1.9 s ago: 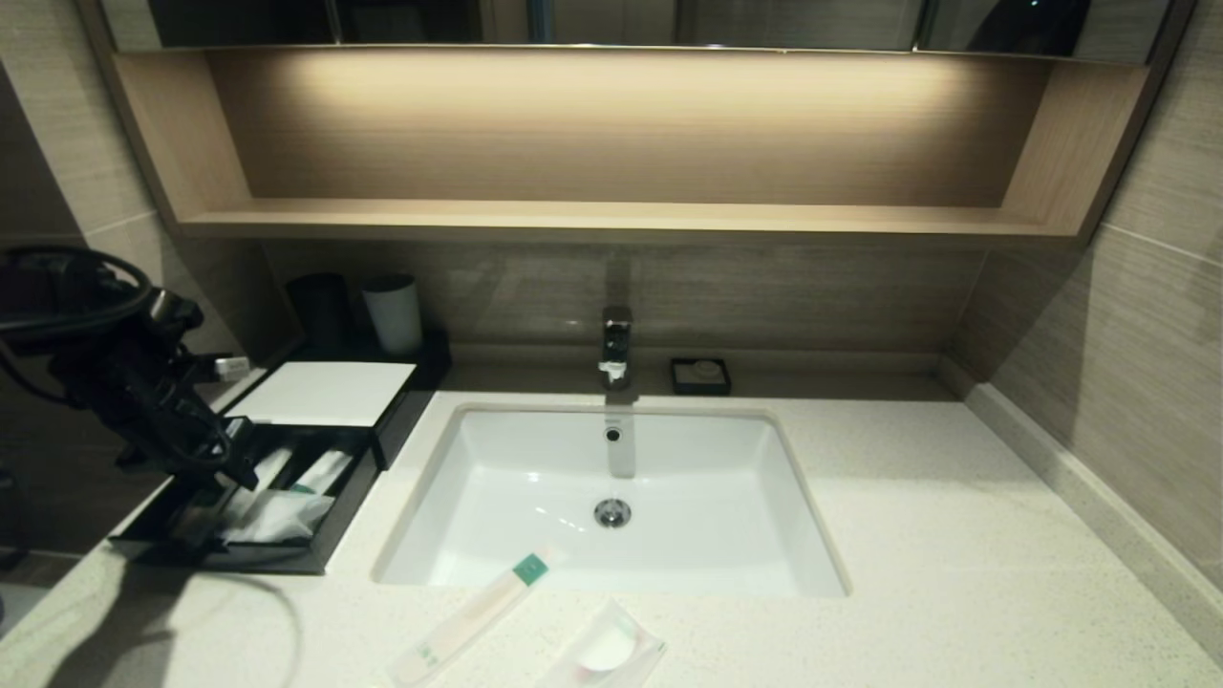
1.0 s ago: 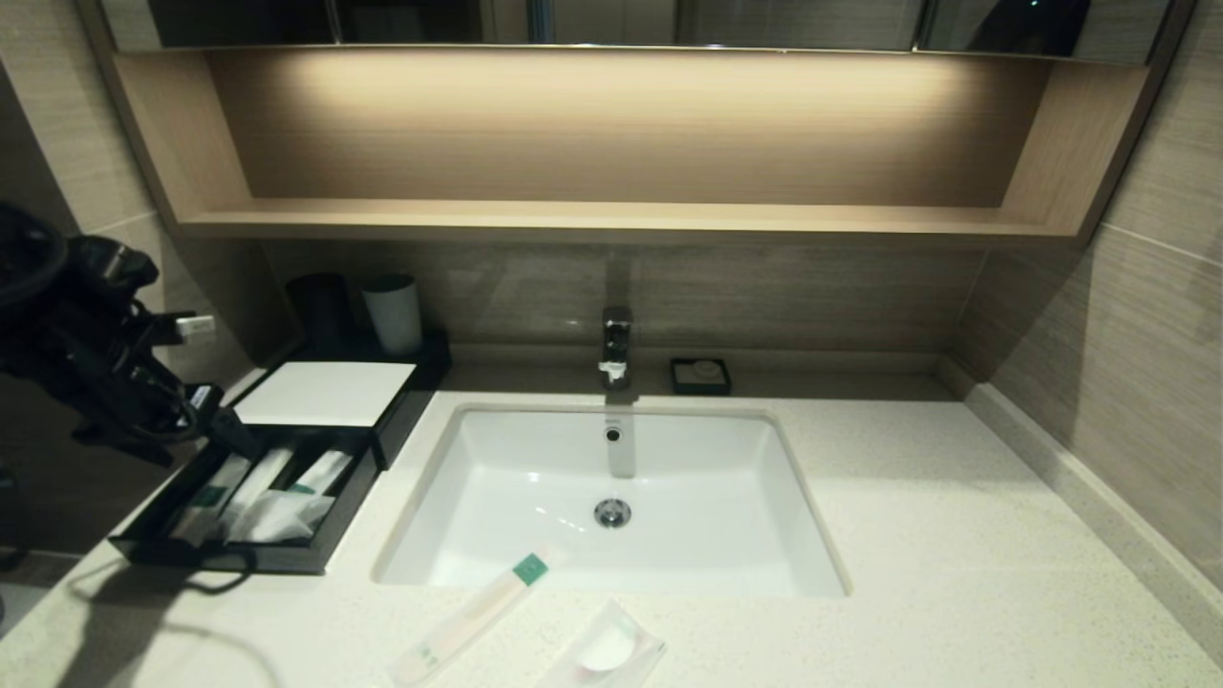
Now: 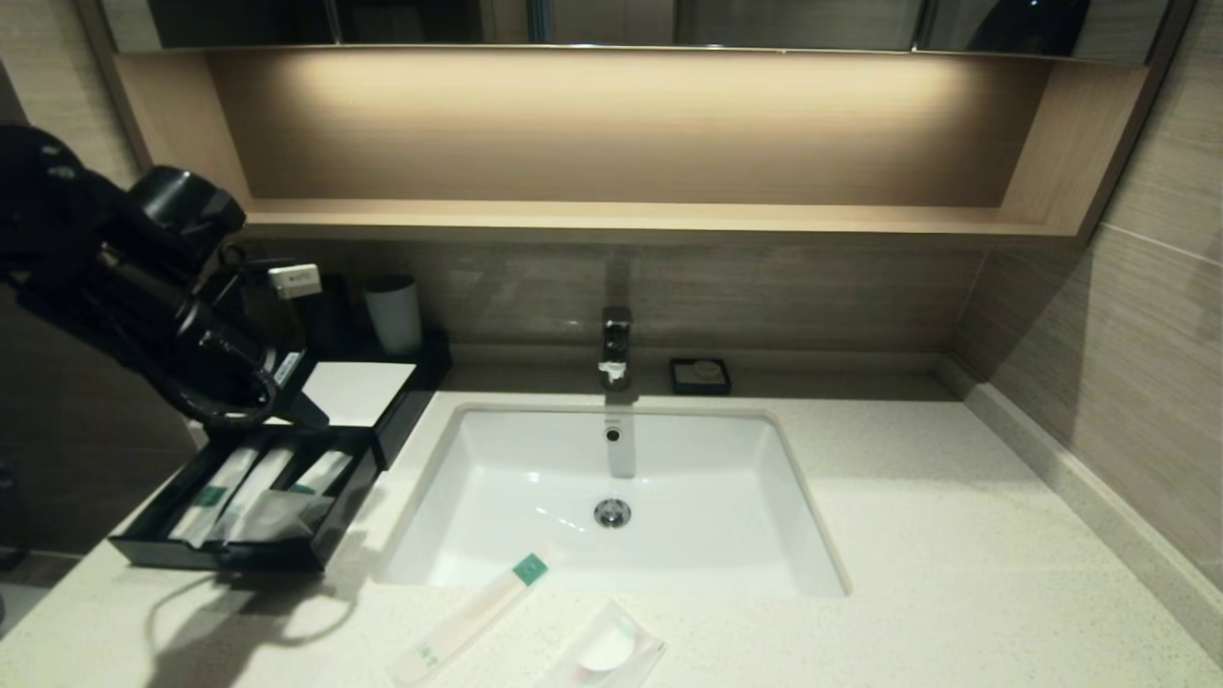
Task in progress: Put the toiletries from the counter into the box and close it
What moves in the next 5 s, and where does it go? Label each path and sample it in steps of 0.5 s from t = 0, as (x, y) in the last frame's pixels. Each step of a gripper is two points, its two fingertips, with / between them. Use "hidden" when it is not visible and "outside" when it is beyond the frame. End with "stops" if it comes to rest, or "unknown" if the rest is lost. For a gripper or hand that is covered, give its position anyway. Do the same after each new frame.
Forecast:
robot's left gripper: (318, 426)/(320, 426) (325, 447)/(327, 448) (386, 469)/(388, 469) (446, 504)/(448, 504) (485, 534)/(487, 535) (507, 550)/(509, 551) (521, 562)/(523, 563) (521, 576)/(523, 578) (525, 566)/(527, 568) (511, 553)/(551, 578) (502, 544)/(563, 583)

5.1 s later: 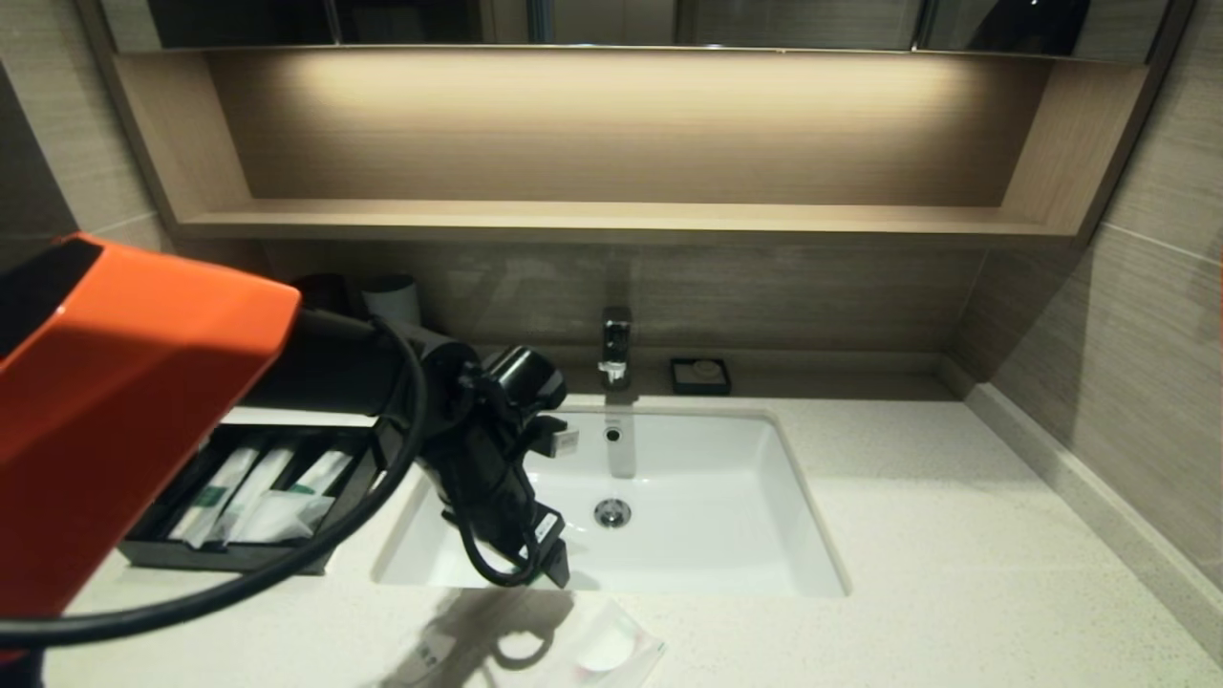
long toiletry packet with green label: (474, 617) (474, 617) (474, 617) (474, 617) (474, 617) (473, 617) (472, 617) (470, 615) (460, 604) (422, 560) (333, 529)
robot's left gripper: (500, 543)/(562, 583) (497, 541)/(566, 586) (494, 541)/(564, 586) (494, 539)/(565, 583) (489, 536)/(559, 580) (490, 532)/(560, 574) (501, 543)/(544, 569) (513, 556)/(527, 564) (511, 544)/(525, 552) (475, 492)/(489, 499) (382, 444)/(398, 449)

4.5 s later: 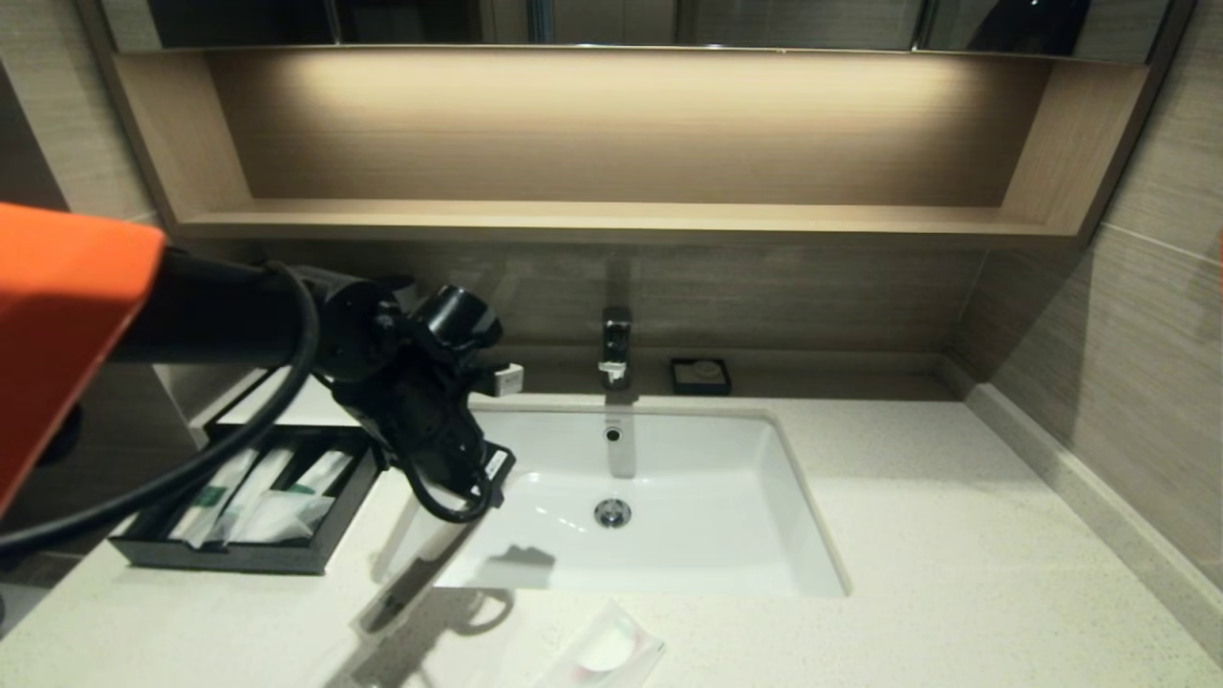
long toiletry packet with green label: (428, 562) (339, 531) (250, 500) (199, 487) (182, 492) (171, 504) (183, 512) (200, 517) (211, 519) stops
robot's left gripper: (479, 496)/(494, 503) (390, 447)/(405, 452) (288, 418)/(306, 421) (242, 412)/(261, 414) (213, 423)/(232, 424) (213, 441)/(231, 442) (220, 457)/(238, 458) (231, 467)/(248, 467) (238, 471)/(256, 471) stops

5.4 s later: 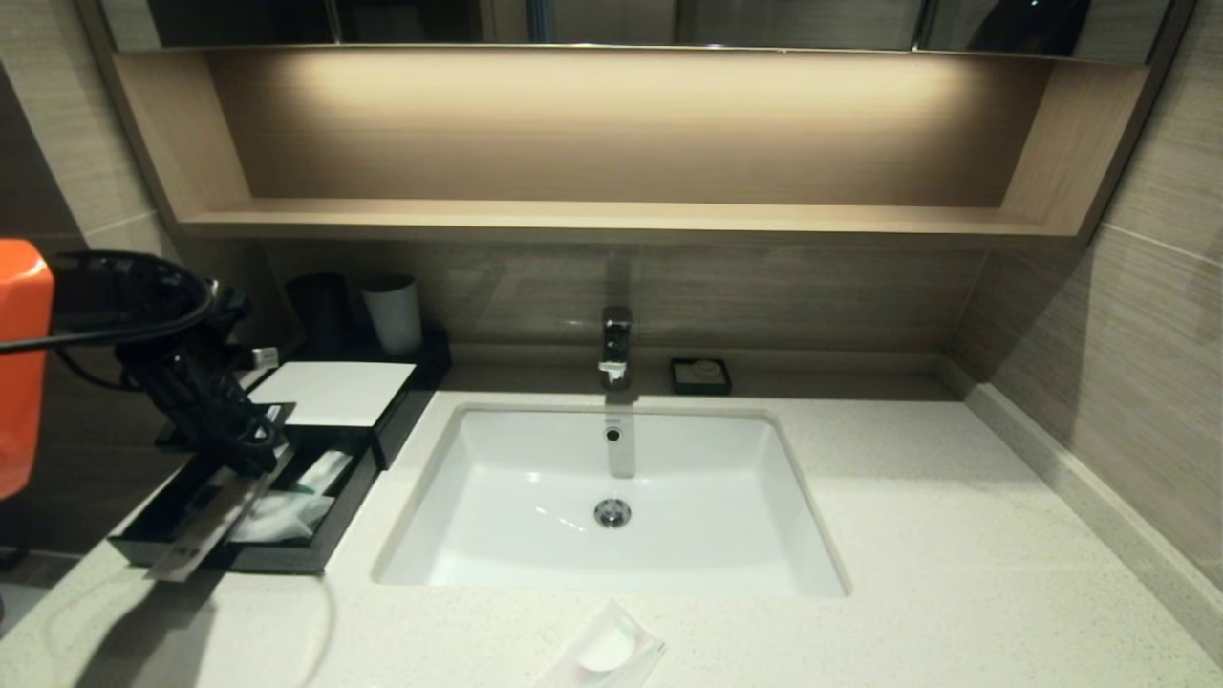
robot's left gripper: (250, 470)/(268, 470) (257, 469)/(273, 468) (260, 462)/(276, 462) (260, 462)/(276, 462) (245, 459)/(288, 458) (224, 453)/(296, 452) (197, 422)/(288, 417) (167, 449)/(216, 439) (116, 552)/(120, 551) (114, 580)/(118, 579) (143, 585)/(146, 584)

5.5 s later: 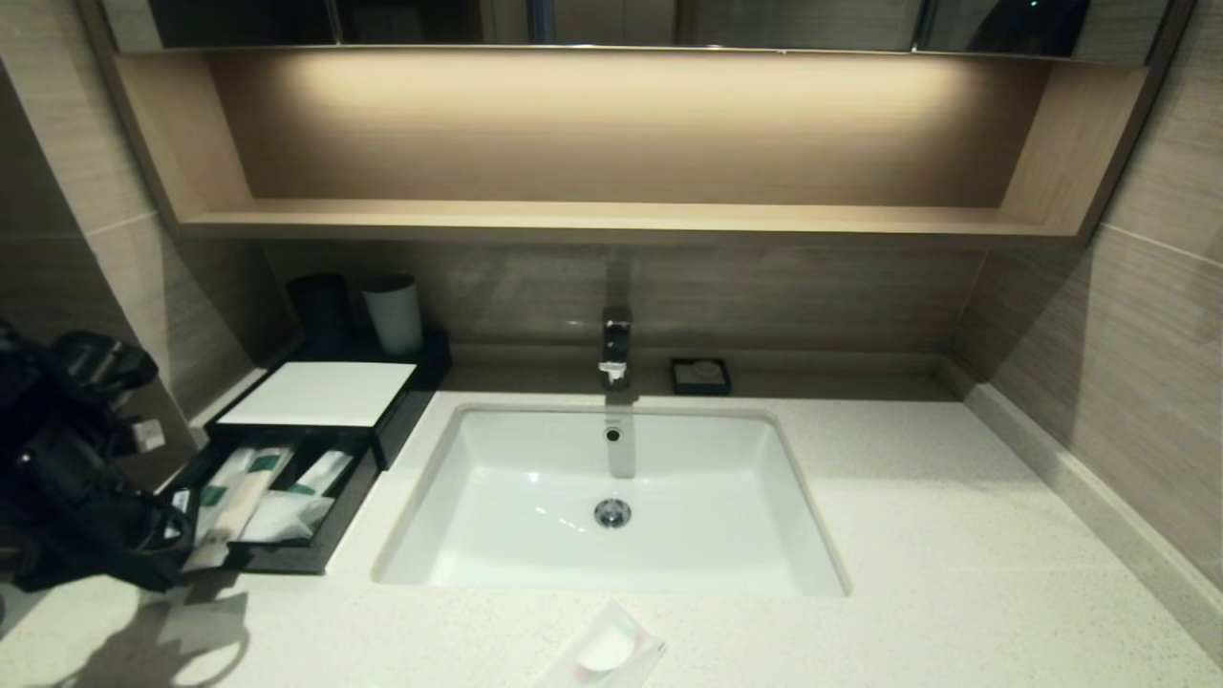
robot's left gripper: (163, 586)/(166, 585) (169, 598)/(172, 597) (179, 594)/(182, 593) (181, 593)/(185, 592) (187, 588)/(190, 587) (190, 583)/(193, 582) (191, 576)/(195, 575) (194, 568)/(198, 567) (199, 563)/(202, 562) (207, 554)/(210, 553) (209, 547)/(212, 547)

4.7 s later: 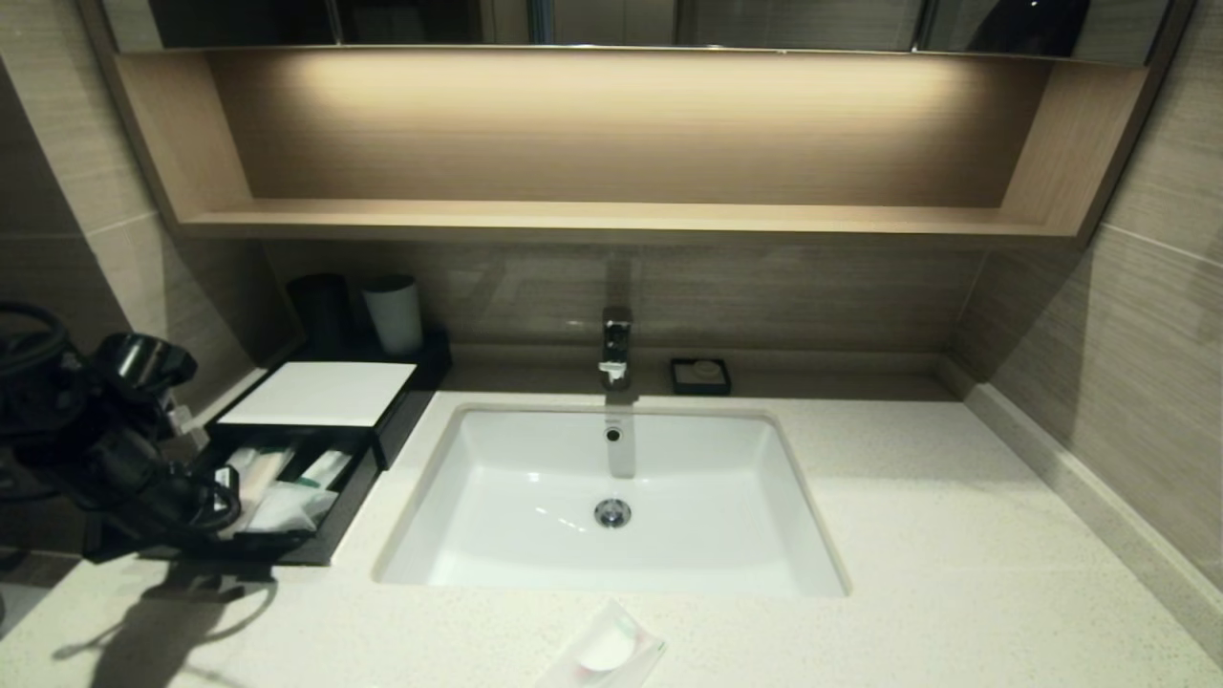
robot's left gripper: (210, 549)/(212, 548) (209, 547)/(212, 546) (215, 537)/(218, 536) (222, 528)/(224, 527) (225, 508)/(227, 507) (238, 472)/(241, 471) (364, 462)/(367, 461) (448, 513)/(451, 513) (509, 589)/(511, 591) (547, 627)/(549, 630) (557, 639)/(559, 642)

